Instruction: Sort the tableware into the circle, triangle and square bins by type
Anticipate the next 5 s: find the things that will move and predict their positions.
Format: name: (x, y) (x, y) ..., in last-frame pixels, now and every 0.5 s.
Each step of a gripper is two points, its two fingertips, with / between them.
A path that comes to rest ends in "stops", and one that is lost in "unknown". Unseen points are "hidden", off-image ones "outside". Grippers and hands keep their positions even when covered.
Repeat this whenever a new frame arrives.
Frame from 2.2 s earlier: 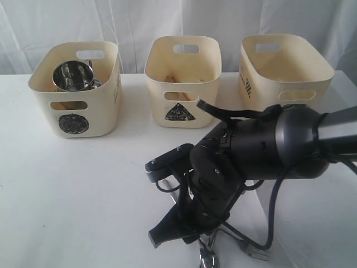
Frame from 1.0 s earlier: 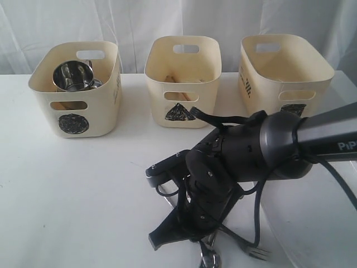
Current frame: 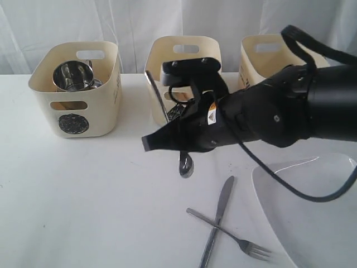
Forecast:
metal spoon: (171, 130) (200, 49) (190, 38) (191, 42) (189, 43) (187, 43) hidden hidden hidden hidden hidden
robot's right gripper: (169, 140)/(172, 139) (197, 61)/(200, 61) (187, 45)/(189, 44) (190, 51)/(192, 51) (188, 44)/(190, 44) (185, 47)/(187, 47) (184, 52)/(190, 51) (184, 57)/(191, 55) (204, 101)/(212, 98) (221, 191)/(229, 184) (232, 212)/(238, 202)

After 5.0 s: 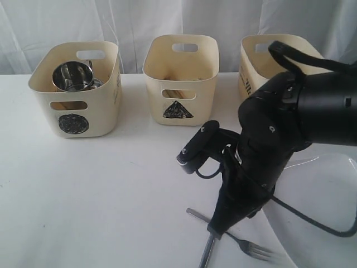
metal fork: (233, 236) (233, 236) (233, 236) (233, 236) (233, 236) (233, 236) (230, 242) (213, 226) (197, 167) (204, 67) (191, 38)
robot's right gripper: (232, 212)/(238, 202) (234, 237)/(240, 226) (225, 241)/(232, 222) (222, 248)/(229, 228) (223, 238)/(230, 219) (224, 249)/(231, 230) (221, 259)/(228, 240) (211, 240)/(212, 237) (193, 179)/(195, 177) (199, 71)/(201, 70) (190, 46)/(192, 45)

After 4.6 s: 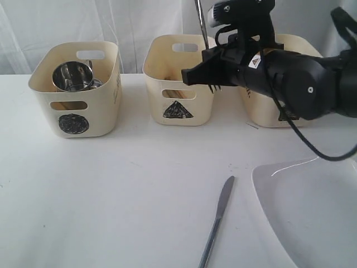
metal fork: (207, 46) (187, 36) (182, 33) hidden hidden hidden hidden hidden hidden hidden hidden
robot's right gripper: (204, 58)/(206, 57) (185, 43)/(187, 42) (181, 42)/(183, 42) (173, 49)/(184, 47) (178, 63)/(189, 60) (207, 104)/(221, 99) (235, 164)/(249, 158) (218, 178)/(233, 177) (211, 181)/(227, 183) (213, 205)/(228, 205) (209, 208)/(226, 179)

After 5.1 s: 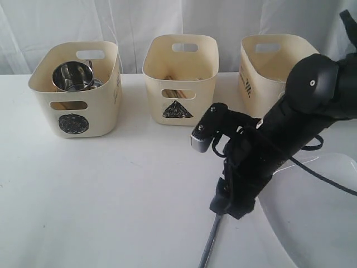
metal table knife: (218, 221) (218, 221) (218, 221) (218, 221) (218, 221) (218, 221) (218, 221) (210, 221) (200, 198) (199, 133) (196, 89)
robot's right gripper: (213, 209)/(225, 177) (210, 233)/(216, 192) (201, 206)/(244, 208) (192, 227)/(234, 234) (192, 215)/(233, 225) (193, 223)/(234, 233) (187, 220)/(226, 232) (203, 231)/(210, 233) (194, 205)/(200, 206) (194, 151)/(201, 151) (194, 74)/(200, 74)

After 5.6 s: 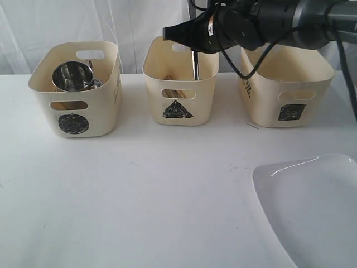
robot's right gripper: (190, 42)/(196, 42) (183, 42)/(188, 42) (180, 50)/(192, 49) (200, 51)/(215, 50) (237, 86)/(254, 83) (301, 164)/(322, 158) (276, 225)/(307, 203) (263, 246)/(287, 217) (259, 240)/(285, 213) (262, 245)/(286, 219) (261, 243)/(285, 218)

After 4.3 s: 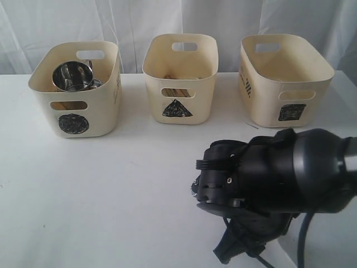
white square plate: (318, 213) (318, 213) (318, 213) (319, 214) (321, 217) (316, 210) (301, 188) (286, 165) (272, 126) (263, 68) (274, 40)
robot's right gripper: (260, 240)/(286, 214) (259, 245)/(284, 219) (266, 240)/(291, 215) (271, 240)/(295, 216) (278, 240)/(298, 217) (281, 236)/(285, 232) (252, 195)/(254, 194) (255, 171)/(258, 170) (242, 134)/(245, 133) (247, 77)/(250, 76) (251, 42)/(254, 40)

